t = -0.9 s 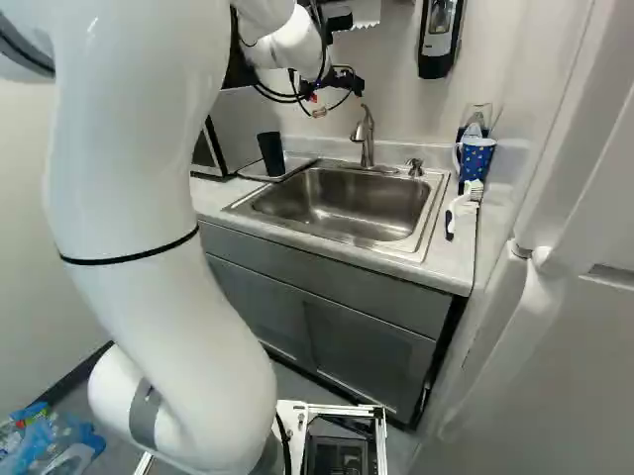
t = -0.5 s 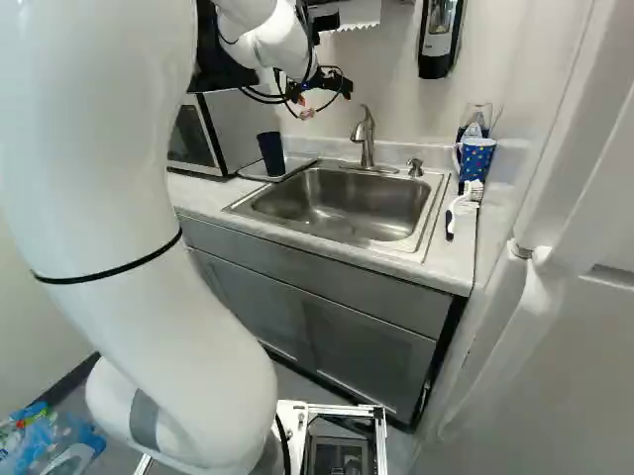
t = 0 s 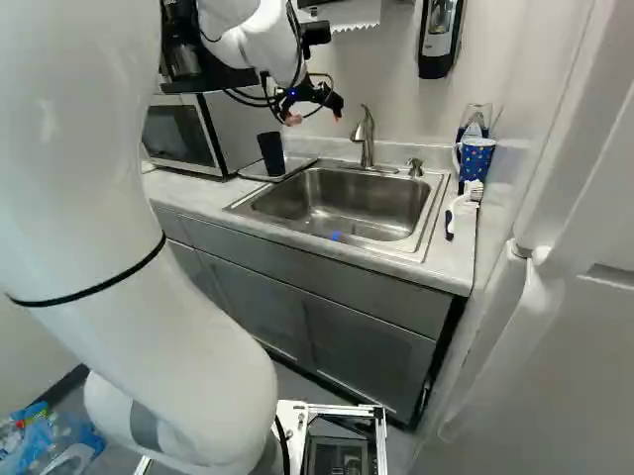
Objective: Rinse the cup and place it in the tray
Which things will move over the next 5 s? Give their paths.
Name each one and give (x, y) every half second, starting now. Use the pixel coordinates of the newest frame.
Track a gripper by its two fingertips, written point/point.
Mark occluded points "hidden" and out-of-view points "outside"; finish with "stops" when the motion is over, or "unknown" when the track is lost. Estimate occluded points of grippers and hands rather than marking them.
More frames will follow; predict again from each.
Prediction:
black gripper with orange fingertips: (289, 125)/(337, 121) (289, 143)/(335, 142) (298, 154)/(346, 153) (305, 157)/(354, 157) (309, 157)/(360, 158) stops

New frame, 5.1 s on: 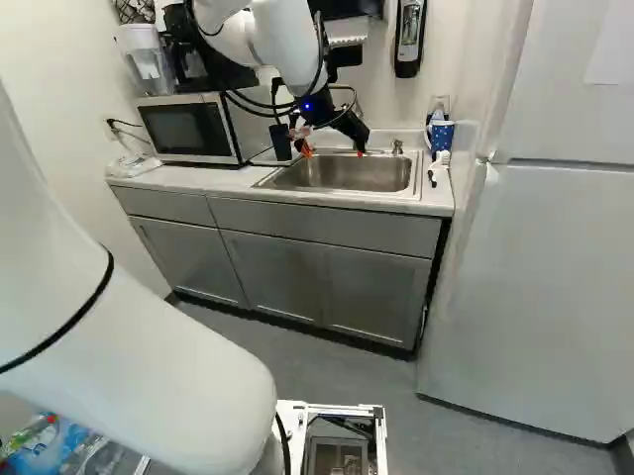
black gripper with orange fingertips: (309, 157)/(360, 157) (309, 157)/(360, 157) (309, 157)/(360, 157) (309, 158)/(359, 158) (308, 160)/(358, 160) (306, 166)/(356, 166) (303, 176)/(350, 175) (297, 188)/(343, 186) (291, 201)/(335, 198) (285, 213)/(328, 210) (280, 223)/(321, 218)

